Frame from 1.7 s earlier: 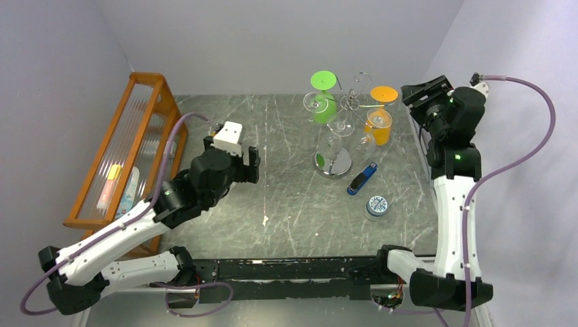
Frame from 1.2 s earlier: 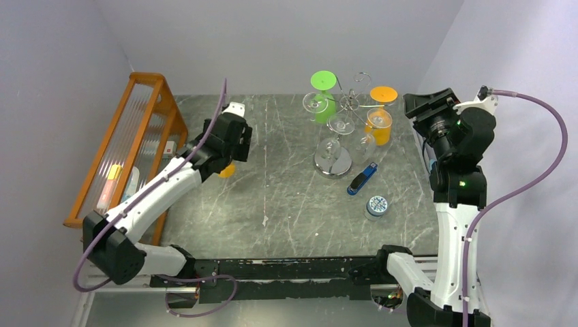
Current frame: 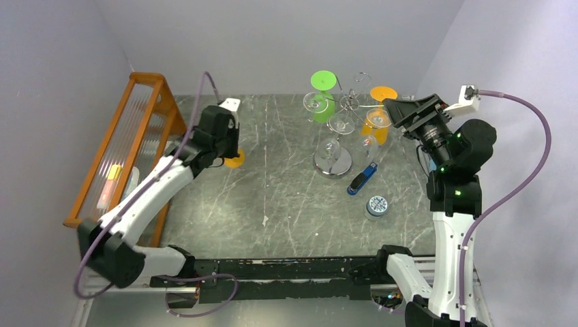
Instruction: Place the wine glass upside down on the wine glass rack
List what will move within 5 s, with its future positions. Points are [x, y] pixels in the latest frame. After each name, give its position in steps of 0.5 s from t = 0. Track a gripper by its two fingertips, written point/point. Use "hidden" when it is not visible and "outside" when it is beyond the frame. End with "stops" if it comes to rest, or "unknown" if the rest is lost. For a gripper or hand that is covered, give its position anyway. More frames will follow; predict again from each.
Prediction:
orange wine glass: [226, 144] [225, 121] [223, 100] [221, 97] [220, 100] [222, 102] [227, 107] [238, 118] [253, 133] [257, 144] [257, 143]
robot's left gripper: [236, 146]/[237, 146] [232, 114]/[233, 114] [225, 105]/[225, 105] [221, 107]/[222, 107] [219, 114]/[220, 114] [220, 117]/[220, 117] [219, 120]/[228, 129] [209, 138]/[230, 150] [204, 120]/[222, 123] [242, 131]/[248, 130] [253, 133]/[253, 133]
robot's right gripper: [386, 100]/[395, 106] [374, 98]/[379, 98] [320, 87]/[325, 88] [258, 102]/[263, 110] [246, 92]/[251, 102] [245, 86]/[247, 92] [241, 89]/[242, 89] [259, 91]/[260, 91] [254, 122]/[254, 122] [253, 133]/[253, 133] [252, 136]/[252, 135]

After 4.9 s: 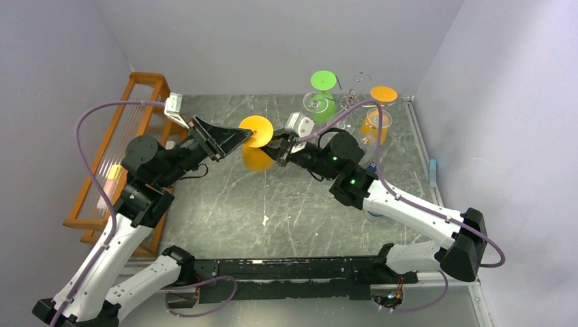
orange wine glass: [257, 145] [257, 136] [250, 132] [251, 126] [266, 98] [298, 47] [343, 38] [345, 59] [346, 75] [349, 84] [356, 87]
robot's left gripper: [250, 132]/[251, 132] [251, 134]/[252, 133] [243, 131]/[243, 131] [243, 132]/[244, 132] [234, 132]/[240, 136] [221, 134]/[234, 141] [223, 138]/[237, 143] [224, 141]/[239, 144] [219, 142]/[235, 143] stops
robot's right gripper: [251, 136]/[251, 136] [251, 148]/[258, 133] [264, 155]/[274, 136] [252, 139]/[254, 138] [254, 125]/[254, 125] [290, 56]/[290, 56] [345, 36]/[345, 36] [338, 58]/[338, 58] [344, 66]/[344, 66] [345, 72]/[345, 72] [353, 75]/[353, 75]

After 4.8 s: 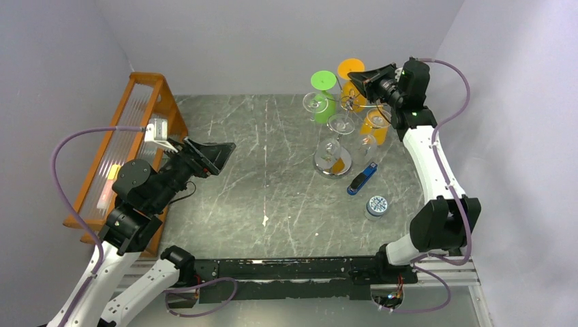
orange wine glass: [353, 87] [364, 88] [369, 88] [369, 86] [363, 91] [362, 93] [361, 95] [359, 97] stops
robot's left gripper: [217, 143]/[234, 143] [217, 144]/[234, 144] [217, 144]/[234, 143] [217, 144]/[233, 143] [217, 144]/[233, 143] [217, 145]/[234, 144] [216, 146]/[234, 145] [217, 146]/[234, 145] [217, 146]/[234, 145] [217, 145]/[235, 144] [202, 143]/[229, 145]
robot's right gripper: [350, 75]/[350, 75] [361, 75]/[361, 75] [366, 73]/[366, 73] [364, 68]/[365, 70] [360, 67]/[361, 71] [362, 63]/[364, 70] [359, 67]/[361, 73] [358, 66]/[360, 73] [356, 67]/[358, 76] [359, 69]/[361, 78] [393, 105]/[408, 113]

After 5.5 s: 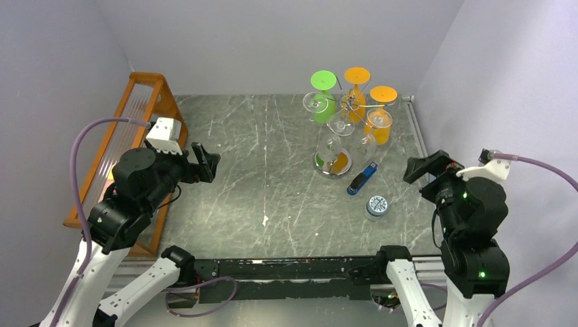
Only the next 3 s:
robot's left gripper: [190, 151]/[219, 155] [178, 152]/[208, 157] stops
robot's right gripper: [412, 159]/[440, 176] [413, 181]/[441, 198] [411, 182]/[438, 200] [410, 182]/[437, 200] stops

